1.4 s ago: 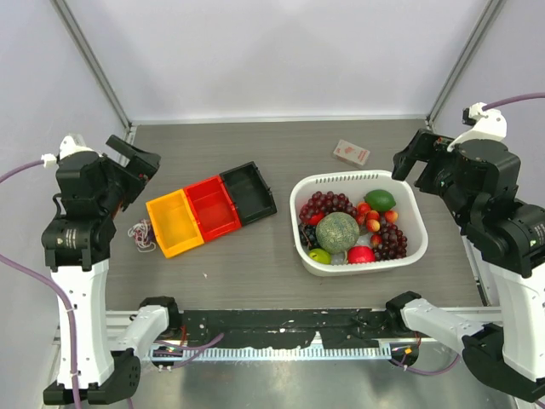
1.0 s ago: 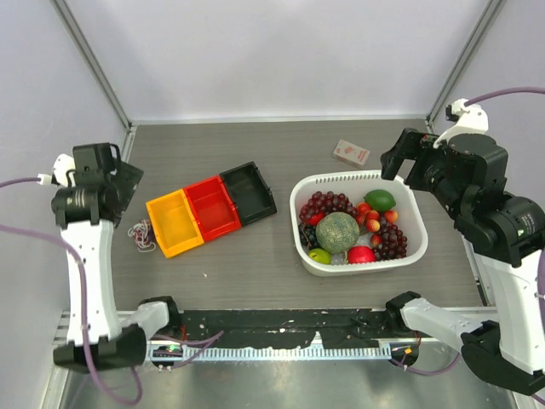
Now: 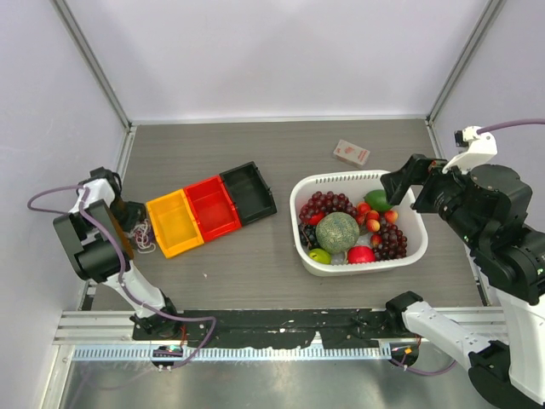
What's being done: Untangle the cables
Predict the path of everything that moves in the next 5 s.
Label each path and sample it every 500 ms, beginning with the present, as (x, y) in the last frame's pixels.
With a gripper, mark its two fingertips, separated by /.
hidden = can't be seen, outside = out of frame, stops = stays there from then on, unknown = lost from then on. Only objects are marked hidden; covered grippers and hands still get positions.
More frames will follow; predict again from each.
short white cable: (141, 235) (175, 243) (208, 252) (240, 260) (251, 256) (250, 256) (250, 256) (250, 257) (244, 254) (249, 257) (243, 233)
red cable: (143, 233) (177, 241) (211, 249) (244, 258) (255, 254) (255, 252) (255, 251) (254, 252) (247, 251) (252, 259) (242, 241)
purple cable: (147, 233) (181, 244) (214, 255) (246, 266) (259, 263) (259, 263) (258, 262) (258, 262) (248, 258) (249, 261) (240, 241)
long white cable: (142, 238) (175, 246) (207, 254) (238, 262) (248, 260) (248, 260) (247, 260) (247, 260) (243, 257) (250, 263) (237, 246)
robot's left gripper: (136, 248)/(144, 225) (123, 231)/(123, 231) (160, 199)/(160, 199) (236, 252)/(236, 252) (228, 253)/(242, 243) (226, 262)/(242, 255) (236, 257)/(247, 250) (237, 255)/(242, 252) (239, 244)/(239, 244) (240, 232)/(240, 232) (237, 219)/(237, 219)
robot's right gripper: (382, 175)/(420, 177) (366, 173)/(402, 174) (351, 173)/(383, 174) (291, 222)/(321, 212) (257, 251)/(279, 240) (250, 247)/(261, 243) (263, 260)/(272, 256) (262, 258)/(270, 253) (252, 260)/(270, 248) (237, 251)/(255, 238) (240, 253)/(257, 242)

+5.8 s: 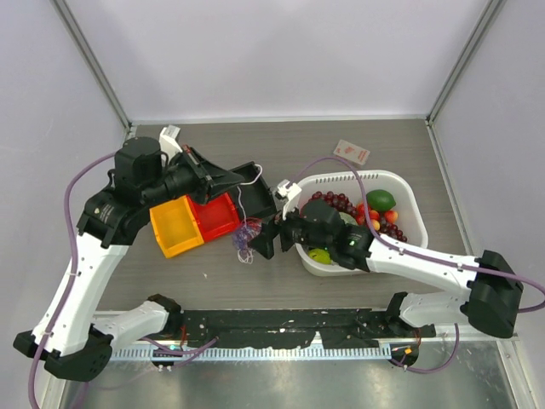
short white cable: (245, 215) (246, 195) (250, 195) (246, 180) (225, 148) (250, 165) (251, 163) (250, 157) (253, 170) (253, 183) (254, 191)
red cable: (249, 233) (245, 215) (254, 217) (255, 222) (264, 259) stops
purple cable: (243, 238) (240, 222) (254, 224) (259, 229) (275, 264) stops
long white cable: (245, 246) (243, 224) (256, 228) (256, 231) (262, 263) stops
robot's left gripper: (242, 178)/(242, 178) (245, 172)/(245, 172) (247, 166)/(247, 166) (246, 149)/(246, 149) (206, 101)/(206, 101) (202, 107)/(202, 107) (229, 120)/(229, 120) (233, 117)/(233, 117) (233, 137)/(233, 137) (238, 175)/(238, 175) (247, 196)/(249, 194)
robot's right gripper: (249, 243)/(267, 227) (237, 238)/(254, 224) (241, 208)/(262, 197) (238, 212)/(248, 206) (257, 248)/(268, 240) (256, 252)/(271, 238) (289, 220)/(309, 203) (305, 211)/(328, 198) (312, 207)/(337, 196) stops

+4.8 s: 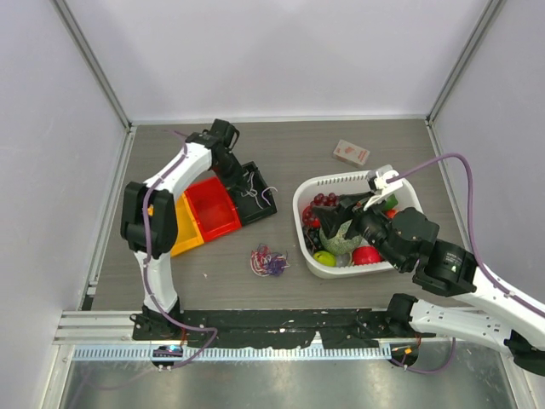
red cable: (264, 260) (264, 260) (264, 260) (264, 260) (264, 260) (264, 260) (263, 257) (254, 250) (249, 231) (254, 217) (258, 151)
purple cable: (276, 263) (276, 263) (276, 263) (276, 263) (276, 263) (276, 263) (274, 263) (262, 261) (255, 245) (264, 242) (270, 257)
long white cable: (262, 264) (262, 264) (262, 264) (262, 264) (262, 264) (262, 264) (260, 263) (250, 256) (245, 241) (259, 241) (267, 258)
robot's left gripper: (247, 191)/(247, 191) (234, 200)/(255, 187) (244, 250)/(255, 245) (251, 251)/(253, 250) (248, 252)/(252, 249) (251, 255)/(252, 254) (252, 248)/(252, 248) (246, 225)/(246, 225) (246, 205)/(246, 205) (243, 174)/(243, 174) (231, 132)/(231, 132)
robot's right gripper: (313, 207)/(338, 197) (308, 210)/(333, 199) (288, 225)/(311, 213) (284, 231)/(306, 218) (287, 234)/(309, 221) (285, 237)/(307, 224) (273, 248)/(294, 234) (262, 250)/(282, 234) (245, 244)/(266, 224) (241, 233)/(255, 225) (266, 271)/(282, 257)

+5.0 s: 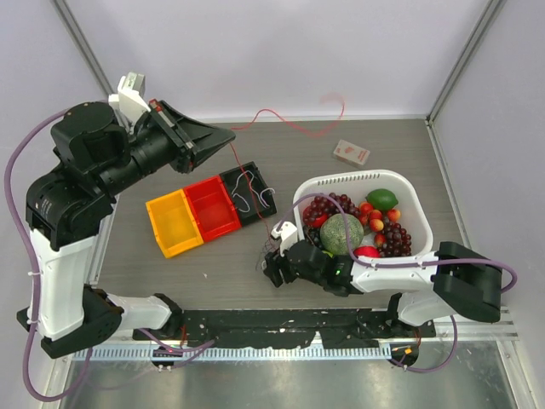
red cable: (261, 151) (236, 156) (214, 155) (232, 151) (240, 150) (211, 143) (170, 139) (145, 136) (159, 147) (164, 144) (116, 127)
purple cable: (271, 258) (263, 242) (207, 244) (241, 257) (273, 271) (279, 275) (282, 275) (280, 276) (278, 279) (276, 277) (256, 258)
long white cable: (268, 260) (253, 242) (201, 234) (238, 252) (272, 270) (280, 278) (283, 279) (281, 280) (278, 281) (274, 278) (251, 256)
robot's left gripper: (233, 133)/(233, 133) (208, 106)/(208, 106) (203, 107)/(203, 107) (214, 110)/(214, 110) (208, 93)/(208, 93) (164, 76)/(164, 76) (85, 56)/(85, 56) (24, 47)/(24, 47) (100, 69)/(100, 69) (115, 64)/(115, 64) outside
robot's right gripper: (266, 270)/(281, 258) (263, 274)/(283, 256) (246, 256)/(266, 234) (227, 229)/(242, 212) (262, 257)/(268, 252) (262, 262)/(271, 253) (261, 269)/(274, 256) (260, 273)/(275, 257) (256, 273)/(274, 252) (231, 247)/(250, 225) (262, 263)/(270, 256)

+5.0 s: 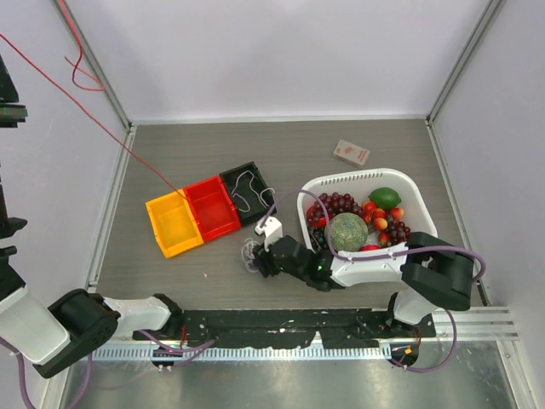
red cable: (115, 128) (127, 124) (121, 132) (126, 149) (157, 180) (188, 198) (221, 213) (258, 237) (264, 243) (260, 244) (255, 245)
purple cable: (255, 257) (257, 266) (241, 270) (237, 270) (251, 269) (264, 266) (254, 233) (270, 260) (268, 262) stops
long white cable: (251, 256) (251, 263) (239, 268) (236, 270) (245, 269) (253, 269) (249, 245) (265, 271) (257, 267) stops
robot's left gripper: outside outside outside outside (82, 58)/(82, 58) (132, 136)/(132, 136) (171, 147)/(171, 147) (231, 198)/(231, 198) (255, 223)/(255, 223) (265, 222)/(265, 220) (259, 222)/(261, 219)
robot's right gripper: (255, 260)/(265, 251) (264, 270)/(279, 255) (225, 260)/(240, 237) (204, 256)/(215, 241) (209, 216)/(209, 216) (253, 240)/(254, 240) (257, 206)/(257, 206) (256, 218)/(257, 218) (262, 235)/(262, 235) (261, 236)/(261, 235) (256, 236)/(257, 236)

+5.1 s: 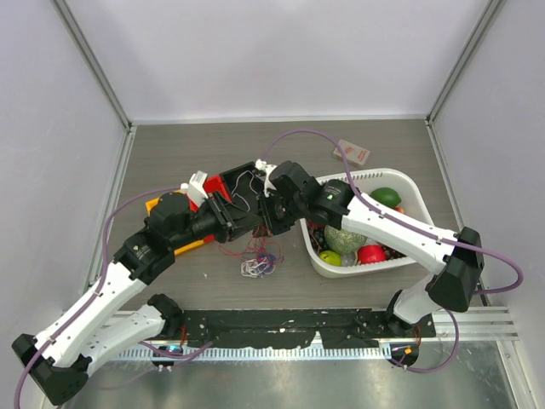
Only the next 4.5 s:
red cable: (255, 245) (250, 244) (246, 245) (251, 244) (247, 240) (250, 226) (255, 208) (261, 190) (256, 173) (225, 185)
purple cable: (265, 261) (265, 262) (265, 264) (264, 264) (264, 262) (261, 253) (260, 244) (259, 235) (265, 245) (271, 256)
long white cable: (253, 268) (252, 269) (252, 271) (252, 272) (252, 269) (251, 260) (251, 251) (251, 242) (259, 252) (264, 262)
robot's left gripper: (260, 221)/(262, 219) (256, 224)/(257, 222) (255, 225)/(259, 220) (256, 218)/(258, 214) (256, 216)/(256, 216) (248, 191)/(248, 191) (248, 175)/(248, 175) (256, 171)/(256, 171) (246, 110)/(246, 110) (222, 149)/(222, 149)
robot's right gripper: (255, 235)/(256, 235) (253, 234)/(253, 234) (249, 234)/(249, 234) (249, 235)/(250, 235) (252, 234)/(252, 234) (267, 260)/(282, 250) (265, 244)/(283, 226) (249, 223)/(255, 218) (269, 257)/(277, 251) (275, 232)/(290, 217)

